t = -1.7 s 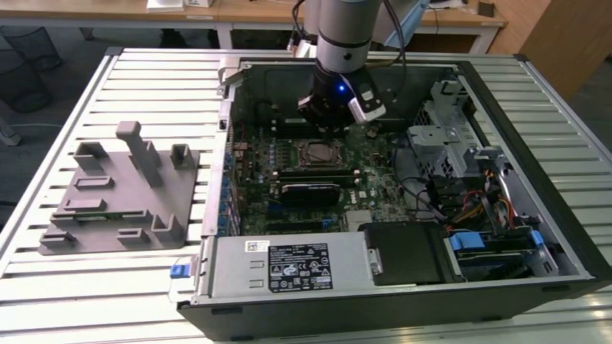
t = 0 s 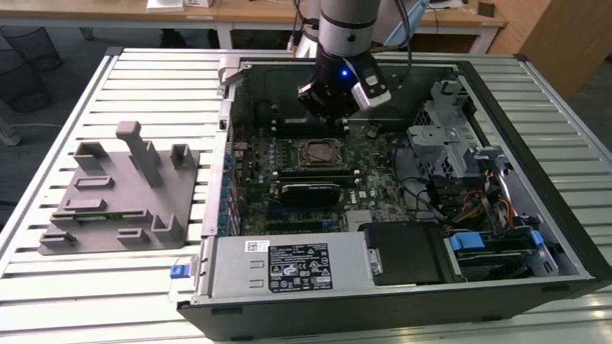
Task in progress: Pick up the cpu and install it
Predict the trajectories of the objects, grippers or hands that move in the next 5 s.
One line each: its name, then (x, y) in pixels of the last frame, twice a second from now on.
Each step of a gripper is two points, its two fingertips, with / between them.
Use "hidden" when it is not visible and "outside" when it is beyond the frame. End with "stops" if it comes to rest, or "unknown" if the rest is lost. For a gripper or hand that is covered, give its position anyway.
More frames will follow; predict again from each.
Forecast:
gripper: (329, 139)/(328, 139) (329, 138)/(328, 138) (329, 141)/(329, 141) (330, 144)/(330, 144) (331, 147)/(330, 147) (331, 148)/(330, 148) (331, 146)/(331, 146) (332, 149)/(331, 149) (333, 153)/(332, 153) (333, 157)/(332, 157) (327, 159)/(327, 159)

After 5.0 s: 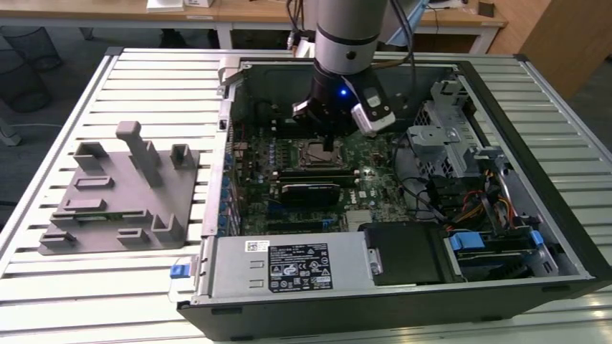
gripper: (327, 159)/(327, 159) (325, 160)/(325, 160) (325, 162)/(325, 162) (320, 164)/(320, 164) (318, 165)/(318, 165) (318, 168)/(317, 168) (316, 169)/(316, 169) stops

